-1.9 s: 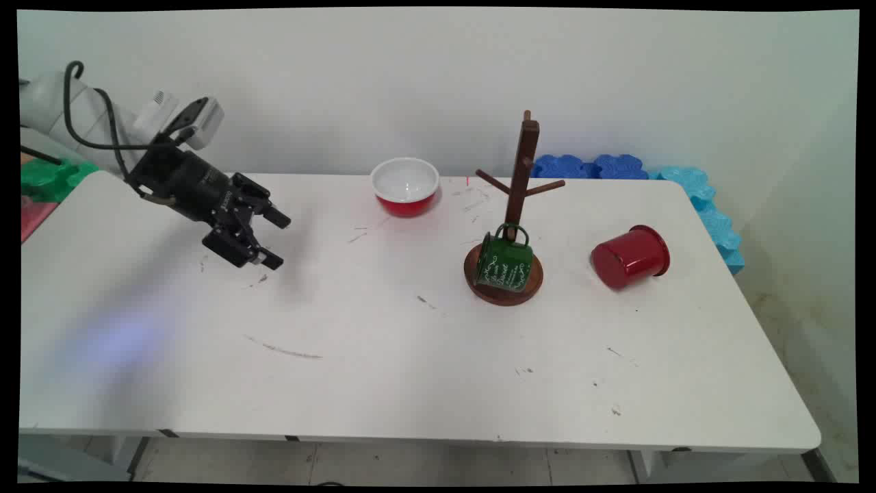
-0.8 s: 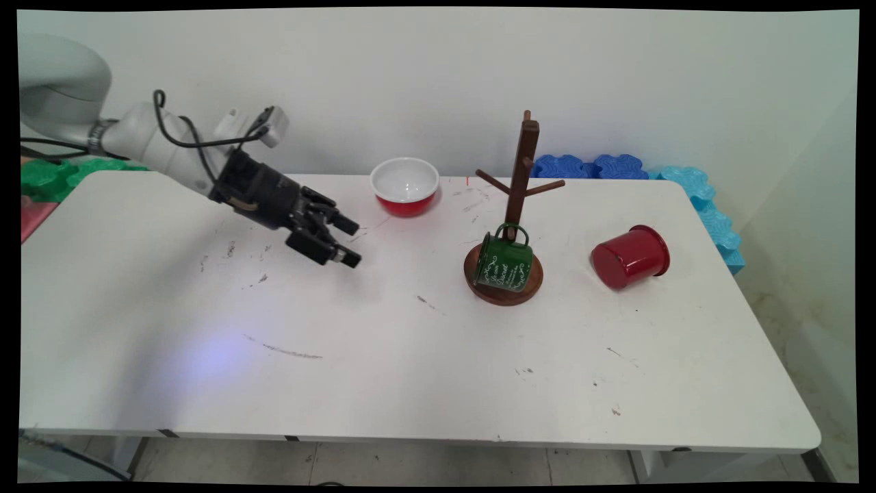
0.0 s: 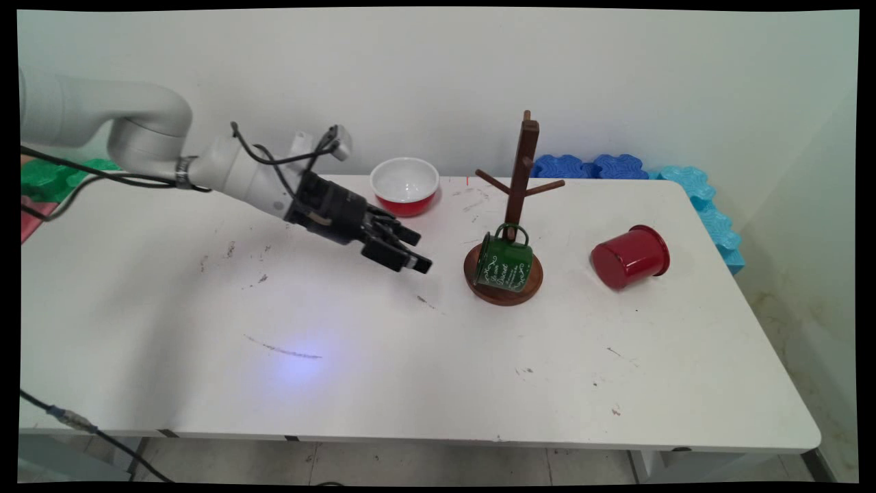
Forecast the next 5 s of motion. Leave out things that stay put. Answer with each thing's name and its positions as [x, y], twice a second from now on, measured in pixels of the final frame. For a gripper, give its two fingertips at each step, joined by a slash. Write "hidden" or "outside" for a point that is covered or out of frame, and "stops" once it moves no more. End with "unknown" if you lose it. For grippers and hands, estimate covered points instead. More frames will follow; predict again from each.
black robot gripper: [430, 267]/[418, 240] [463, 271]/[448, 245] [486, 273]/[471, 248] [494, 273]/[480, 250] [497, 268]/[488, 254] [498, 263]/[495, 258] [496, 267]/[494, 261] [495, 267]/[493, 260] [494, 264]/[492, 259] [492, 269]/[491, 263] [491, 273]/[489, 267]

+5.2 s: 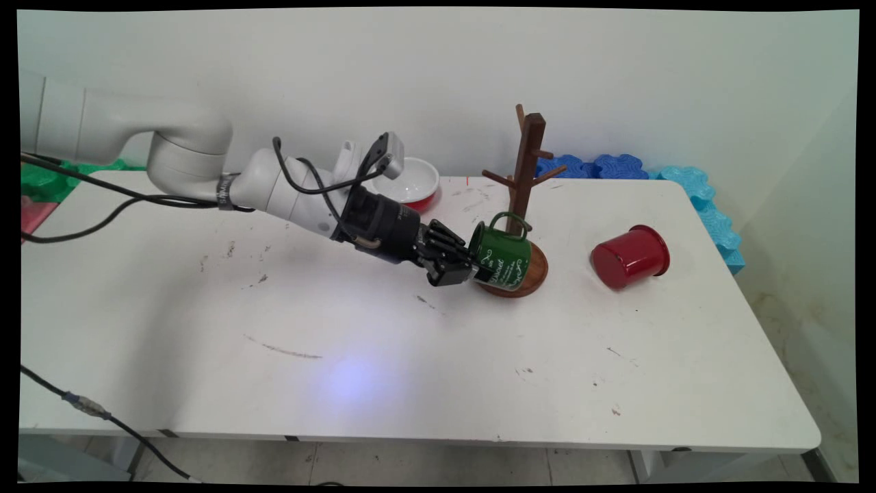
green mug: [501, 255] [478, 255] [454, 253] [421, 241] [396, 234] [371, 229] [351, 224] [342, 221] [336, 222] [331, 224] [327, 229]
black robot gripper: [490, 275]/[489, 268] [467, 276]/[466, 269] [442, 275]/[442, 268] [407, 261]/[409, 254] [382, 254]/[384, 248] [358, 247]/[360, 241] [337, 242]/[340, 236] [329, 240]/[332, 234] [322, 240]/[326, 234] [317, 243]/[321, 238] [309, 250]/[318, 238]

